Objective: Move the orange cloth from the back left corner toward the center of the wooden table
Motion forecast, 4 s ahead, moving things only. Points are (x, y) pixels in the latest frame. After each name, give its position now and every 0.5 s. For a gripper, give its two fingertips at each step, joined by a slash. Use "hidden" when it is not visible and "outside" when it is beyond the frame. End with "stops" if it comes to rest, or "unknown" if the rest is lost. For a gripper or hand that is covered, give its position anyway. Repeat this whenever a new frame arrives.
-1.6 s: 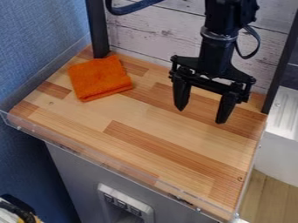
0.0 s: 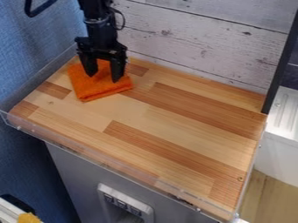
orange cloth: (100, 78) (100, 78) (105, 78) (113, 78) (120, 83) (130, 93) (142, 96) (158, 92) (159, 90)
black robot gripper: (90, 76)/(115, 82) (94, 77)/(105, 80) (104, 79)/(109, 80) (114, 81)/(118, 82) (121, 86)/(125, 87) (127, 92)/(135, 94) (124, 79)/(146, 85) (126, 63)/(154, 71) (125, 61)/(154, 69)

